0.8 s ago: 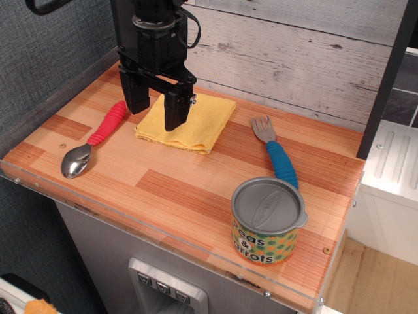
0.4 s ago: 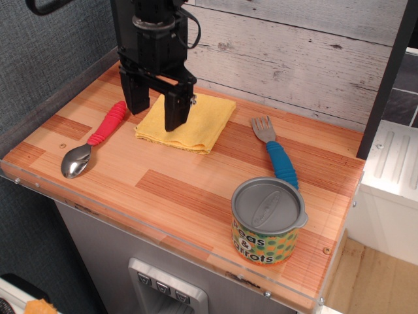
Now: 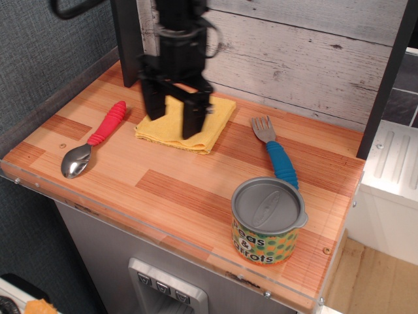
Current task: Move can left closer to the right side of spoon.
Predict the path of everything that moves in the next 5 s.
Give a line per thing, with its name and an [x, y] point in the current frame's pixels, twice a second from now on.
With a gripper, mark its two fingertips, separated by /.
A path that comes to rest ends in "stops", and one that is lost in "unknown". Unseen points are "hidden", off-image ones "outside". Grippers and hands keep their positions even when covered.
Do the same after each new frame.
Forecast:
peas and carrots can: [267, 220] [267, 220] [267, 220] [267, 220] [267, 220] [259, 220] [244, 221] [213, 215] [181, 202] [159, 188] [145, 178]
black robot gripper: [156, 117]/[190, 136] [224, 109]/[256, 134] [278, 121]/[310, 151] [299, 150]/[328, 185] [305, 172]/[325, 211] [298, 186]/[313, 225] [281, 194]/[289, 233] [251, 189]/[251, 229] [222, 184]/[212, 222] [203, 170]/[189, 207] [194, 159]/[178, 194]

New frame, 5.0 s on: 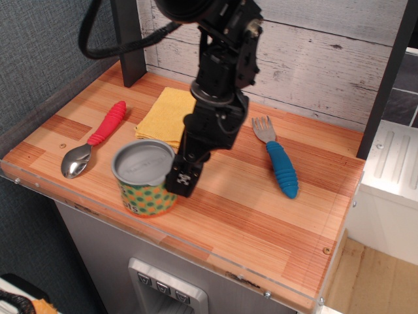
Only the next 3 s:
peas and carrots can: [145, 178] [134, 172] stops
black robot gripper: [194, 159]/[178, 194] [185, 155]/[172, 188] [197, 152]/[202, 183] [210, 149]/[231, 177] [223, 147]/[260, 172] [181, 135]/[220, 157] [140, 123]/[180, 142]

